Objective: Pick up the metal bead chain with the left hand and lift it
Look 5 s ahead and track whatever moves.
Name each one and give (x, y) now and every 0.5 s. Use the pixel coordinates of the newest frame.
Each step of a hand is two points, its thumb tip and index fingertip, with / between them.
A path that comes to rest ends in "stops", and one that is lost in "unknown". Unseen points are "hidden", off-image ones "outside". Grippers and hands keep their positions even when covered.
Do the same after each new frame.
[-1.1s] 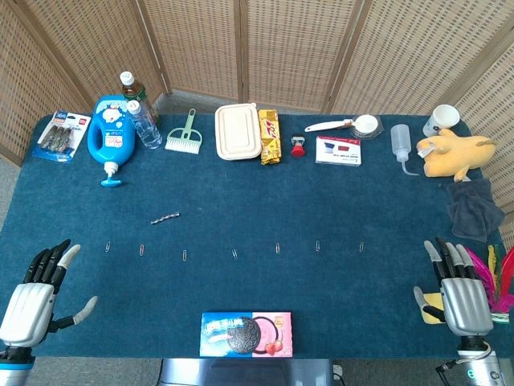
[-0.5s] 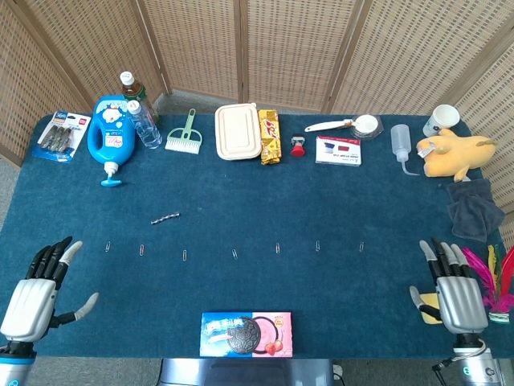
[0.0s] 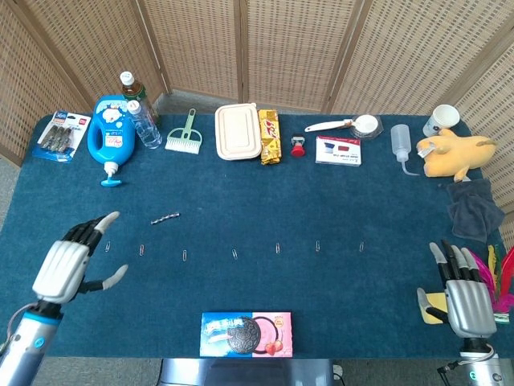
left robot hand: (127, 266)/(119, 212) (160, 231)/(161, 199) (166, 215)/(170, 198) (170, 213)/(172, 200) (176, 213)/(178, 201) (177, 212)/(179, 205) (177, 217)/(180, 210) (179, 219)/(181, 212) (178, 220)/(180, 213) (176, 219)/(177, 214) (173, 217)/(174, 214)

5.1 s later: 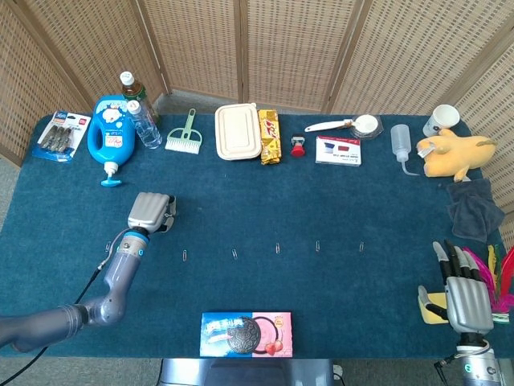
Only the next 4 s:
metal bead chain: (164, 216) (174, 212) (199, 220) (223, 235) (231, 248) (231, 249) (215, 226) (199, 209) (201, 203)
metal paper clip: (234, 254) (234, 254) (234, 254) (234, 254) (234, 254) (234, 252) (216, 230) (201, 212) (191, 207)
left robot hand: (172, 217)/(173, 214) (176, 212)/(177, 208) (197, 219)/(199, 216) (222, 234)/(223, 232) (230, 248)/(232, 245) (230, 249)/(233, 246) (213, 226)/(215, 223) (198, 208)/(199, 205) (195, 212)/(203, 182)

